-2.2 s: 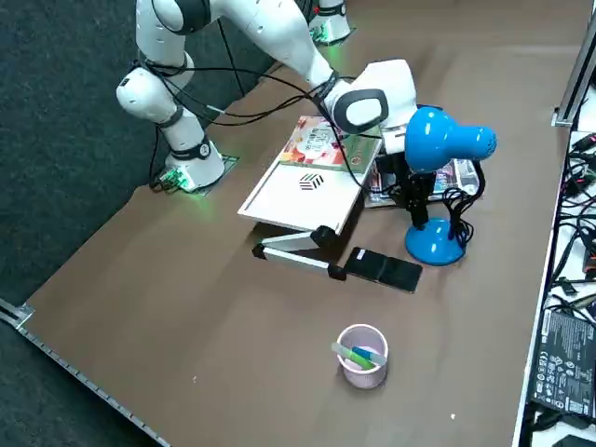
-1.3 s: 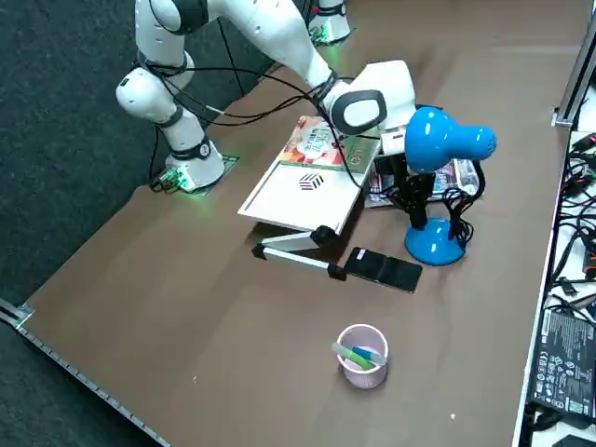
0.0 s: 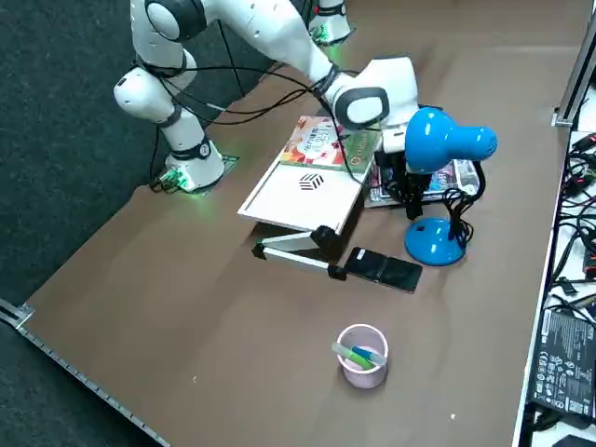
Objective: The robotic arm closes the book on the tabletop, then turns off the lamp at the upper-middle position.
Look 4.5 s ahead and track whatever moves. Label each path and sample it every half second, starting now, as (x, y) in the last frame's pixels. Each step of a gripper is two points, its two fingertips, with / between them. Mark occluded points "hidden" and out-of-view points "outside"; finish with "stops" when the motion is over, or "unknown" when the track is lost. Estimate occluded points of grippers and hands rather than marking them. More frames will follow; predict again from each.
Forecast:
gripper: (416, 217)/(416, 217) (416, 190)/(416, 189) (405, 153)/(406, 153) (382, 107)/(383, 107) (360, 77)/(375, 69) (333, 68)/(357, 51) (313, 78)/(337, 56) (314, 80)/(338, 59) (319, 79)/(342, 58) (320, 79)/(342, 58)

